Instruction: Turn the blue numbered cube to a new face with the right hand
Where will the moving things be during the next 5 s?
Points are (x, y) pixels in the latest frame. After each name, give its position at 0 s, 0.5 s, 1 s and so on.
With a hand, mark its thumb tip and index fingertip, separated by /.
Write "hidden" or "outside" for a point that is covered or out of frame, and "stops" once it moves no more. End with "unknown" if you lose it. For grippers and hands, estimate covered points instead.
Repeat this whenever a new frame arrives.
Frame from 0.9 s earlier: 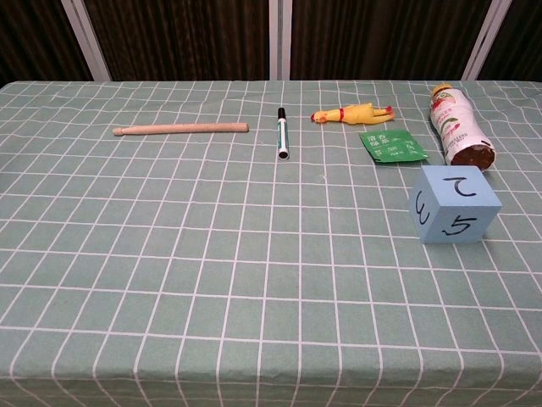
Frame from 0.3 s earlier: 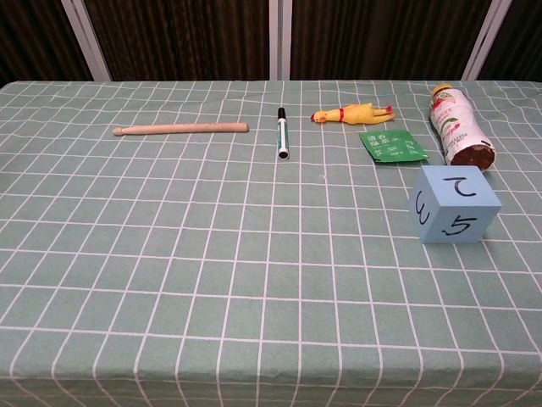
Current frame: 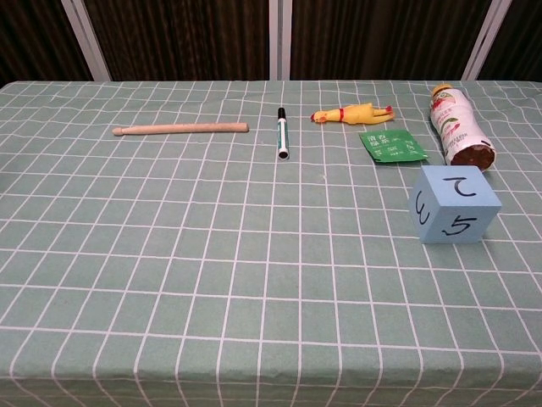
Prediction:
blue numbered cube: (453, 204) (453, 204) (453, 204) (431, 197) (406, 190) (408, 189) (412, 190) (412, 189) (413, 189) (416, 194) (424, 206)
right robot hand: outside outside (540, 208)/(491, 181) (540, 182)/(446, 159) (537, 164)/(400, 153) (534, 153)/(399, 151) (538, 138)/(406, 150) (519, 131)/(393, 147) (514, 133)/(392, 149) (507, 135)/(386, 159) (506, 146)/(386, 182)

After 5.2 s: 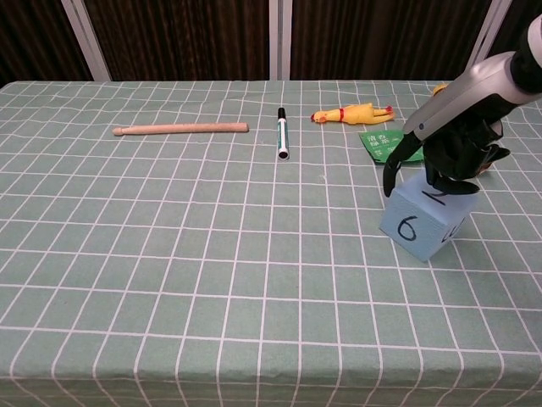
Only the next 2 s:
blue numbered cube: (429, 213) (453, 226) (475, 229) stops
right robot hand: (508, 153)/(388, 195) (539, 171)/(421, 223) (540, 180)/(446, 225) (540, 163)/(419, 187) outside

